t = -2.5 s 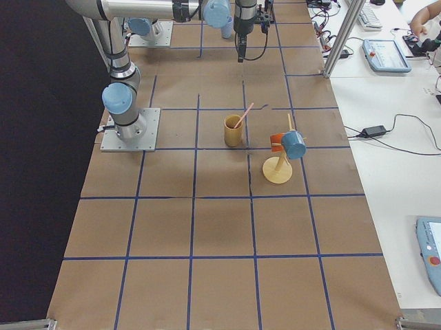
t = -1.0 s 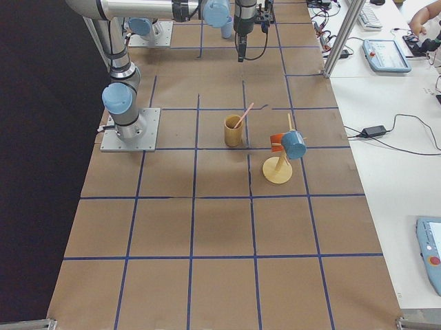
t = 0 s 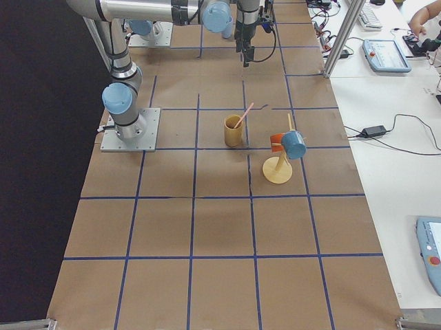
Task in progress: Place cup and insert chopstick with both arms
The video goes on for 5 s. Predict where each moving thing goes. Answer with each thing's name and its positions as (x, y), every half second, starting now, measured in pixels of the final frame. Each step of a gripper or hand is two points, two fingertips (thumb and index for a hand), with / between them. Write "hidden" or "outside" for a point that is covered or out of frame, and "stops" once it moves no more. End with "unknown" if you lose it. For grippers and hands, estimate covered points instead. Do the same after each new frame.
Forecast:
pink chopstick: (240, 120) (240, 120) (240, 120) (240, 120) (240, 120) (240, 120) (240, 120) (240, 120) (240, 120) (244, 114) (250, 105)
right gripper: (246, 67)/(243, 61) (251, 89)/(242, 75) (258, 108)/(249, 92) (256, 111)/(249, 95) (254, 113)/(248, 98) (253, 115)/(248, 101) (251, 113)/(248, 104) (251, 112)/(249, 105) (251, 111)/(249, 107) (255, 103)/(254, 100) (262, 91)/(261, 89)
left gripper: outside outside outside outside outside (229, 18)/(229, 13) (229, 21)/(229, 18) (235, 24)/(234, 20) (240, 26)/(239, 23) (242, 36)/(240, 33) (242, 50)/(240, 48)

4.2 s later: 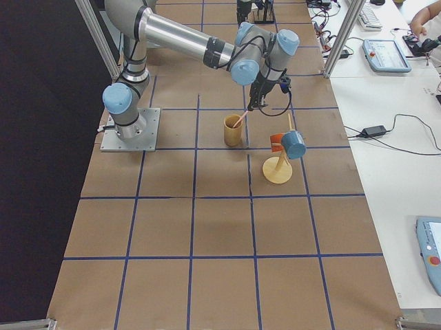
pink chopstick: (240, 120) (246, 111) (252, 102) (254, 85) (253, 64) (252, 43) (251, 45) (250, 53) (249, 58) (249, 62) (249, 62)
right gripper: (251, 110)/(249, 107) (258, 98)/(256, 96) (265, 87)/(263, 85) (265, 69)/(264, 67) (263, 47)/(262, 46) (260, 26)/(260, 25) (259, 28)/(258, 27) (257, 36)/(257, 34) (257, 41)/(257, 37) (254, 47)/(254, 43) (247, 55)/(246, 51)
left gripper: (242, 27)/(240, 24) (242, 41)/(240, 39) (242, 56)/(240, 54) outside outside outside outside outside outside outside outside
human hand: (425, 32)/(418, 37) (425, 32)/(418, 37) (425, 32)/(418, 37) (428, 31)/(422, 37) (432, 29)/(426, 38) (435, 28)/(431, 38) stops

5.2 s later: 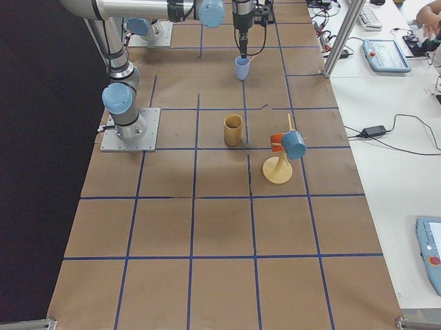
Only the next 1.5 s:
right gripper: (244, 58)/(243, 54) (234, 63)/(234, 59) (229, 63)/(230, 58) (229, 63)/(229, 58)
human hand: (437, 30)/(430, 38) (437, 29)/(431, 38) (436, 28)/(429, 39) (422, 27)/(418, 33)

